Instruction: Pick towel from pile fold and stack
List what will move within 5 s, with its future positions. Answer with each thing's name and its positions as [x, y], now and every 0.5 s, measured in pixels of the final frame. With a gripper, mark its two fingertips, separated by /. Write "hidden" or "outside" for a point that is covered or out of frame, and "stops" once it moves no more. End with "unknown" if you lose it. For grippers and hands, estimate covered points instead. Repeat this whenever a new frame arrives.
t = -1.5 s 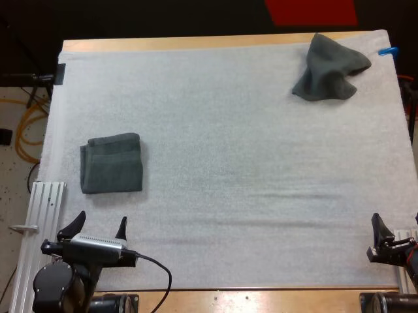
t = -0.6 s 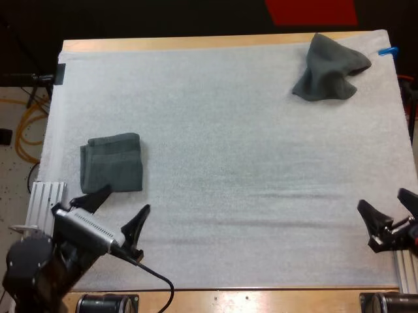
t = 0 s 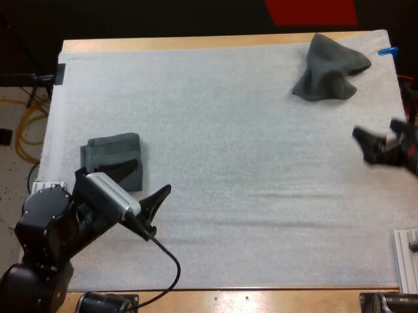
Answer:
dark gray towel: [330, 70] [329, 71] [329, 72] [328, 73] [330, 100] [332, 128] [276, 138] [242, 144] stops
robot's left gripper: [139, 165]/[168, 186] [145, 155]/[173, 174] [147, 154]/[175, 172] [147, 154]/[175, 172] [147, 149]/[175, 168] [151, 157]/[178, 174] [152, 164]/[178, 181] [152, 165]/[178, 181] [152, 172]/[178, 187] [152, 182]/[177, 197] [152, 182]/[177, 197]
robot's right gripper: [358, 132]/[396, 114] [364, 62]/[402, 58] [340, 59]/[370, 63] [342, 55]/[343, 56] [356, 19]/[357, 19] [331, 102]/[333, 102] [259, 112]/[265, 109] [250, 134]/[273, 117] [247, 184]/[268, 167] [241, 183]/[262, 170] [244, 174]/[250, 170]

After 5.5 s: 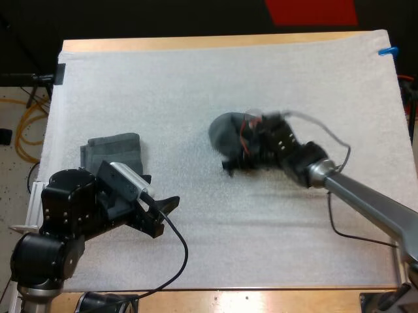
dark gray towel: [241, 140] [243, 108] [310, 106] [265, 146] [229, 180] [223, 186] stops
robot's left gripper: [152, 182]/[177, 197] [152, 182]/[177, 198] [152, 181]/[177, 198] [152, 177]/[177, 195] [152, 175]/[177, 194] [152, 174]/[177, 192] [152, 175]/[177, 193] [152, 178]/[177, 195] [151, 194]/[176, 210] stops
robot's right gripper: [236, 149]/[236, 148] [251, 73]/[251, 73] [289, 87]/[290, 87] [214, 165]/[214, 165] [185, 196]/[198, 177] [204, 176]/[220, 156] [241, 142]/[260, 128] [231, 135]/[248, 122] [226, 145]/[242, 133] [223, 154]/[237, 142] [232, 148]/[233, 148]

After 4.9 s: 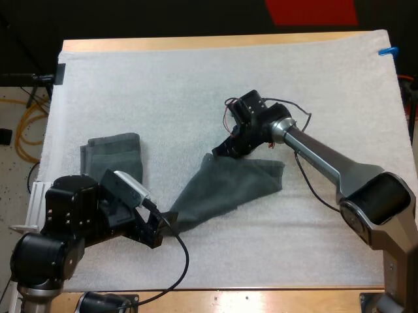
dark gray towel: [222, 187] [222, 186] [222, 186] [222, 186] [222, 186] [225, 183] [245, 144] hidden [272, 122] [245, 140] [229, 151]
robot's right gripper: [231, 149]/[231, 149] [265, 118]/[265, 118] [249, 133]/[256, 126] [218, 148]/[229, 133] [224, 153]/[235, 139] [231, 141]/[232, 140] [264, 76]/[264, 75] outside [239, 90]/[239, 89] [170, 143]/[171, 142] [183, 146]/[194, 121]

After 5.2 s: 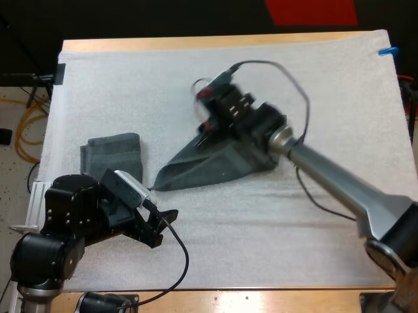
dark gray towel: [228, 152] [228, 152] [228, 152] [228, 153] [228, 159] [229, 172] [235, 174] stops
robot's left gripper: [151, 195]/[176, 210] [151, 193]/[176, 209] [155, 189]/[180, 203] [154, 192]/[179, 206] [154, 192]/[179, 206] [142, 188]/[170, 200] stops
robot's right gripper: [210, 126]/[223, 104] [245, 128]/[258, 112] [242, 146]/[252, 133] [249, 143]/[250, 143] [252, 174]/[252, 174] [261, 221]/[261, 221] [286, 194]/[286, 194] [286, 204]/[300, 178] [278, 221]/[299, 206] [276, 210]/[296, 206] [274, 213]/[285, 211]

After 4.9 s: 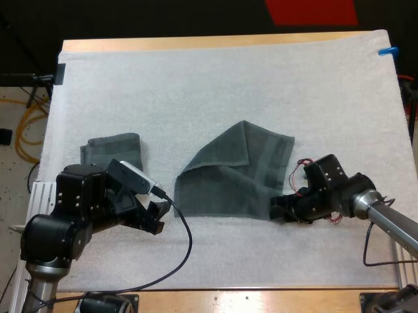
dark gray towel: [236, 175] [236, 175] [236, 175] [236, 175] [238, 174] [240, 171] [242, 169] [247, 169] [248, 184] [245, 215] [244, 209]
robot's left gripper: [142, 188]/[170, 201] [143, 187]/[171, 200] [164, 190]/[188, 195] [176, 203]/[199, 201] [188, 207]/[208, 202] [202, 211]/[206, 211] [209, 199]/[209, 199] [216, 164]/[217, 164] [212, 193]/[213, 193] [206, 218]/[206, 219] [212, 169]/[212, 170]
robot's right gripper: [274, 214]/[287, 213] [279, 211]/[279, 211] [280, 212]/[280, 212] [280, 212]/[280, 212] [280, 212]/[280, 212] [280, 212]/[280, 212] [282, 172]/[282, 172] [299, 141]/[299, 141] [288, 186]/[288, 186] [296, 223]/[296, 223] [282, 173]/[282, 172]

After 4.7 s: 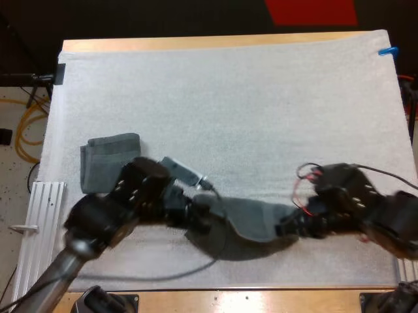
dark gray towel: [244, 228] [244, 196] [242, 180] [240, 174] stops
robot's left gripper: [207, 208]/[208, 208] [209, 150]/[210, 150] [207, 139]/[208, 139] [203, 131]/[216, 132] [196, 102]/[210, 108] [167, 149]/[190, 161] [158, 208]/[181, 217] [159, 219]/[182, 228] [160, 217]/[182, 226] [161, 213]/[183, 222] [170, 213]/[191, 214]
robot's right gripper: [284, 217]/[284, 217] [283, 150]/[283, 150] [284, 133]/[284, 133] [266, 118]/[285, 116] [271, 104]/[293, 95] [305, 152]/[333, 138] [324, 210]/[352, 199] [308, 215]/[331, 215] [291, 207]/[306, 211] [295, 210]/[301, 211] [298, 210]/[299, 210]

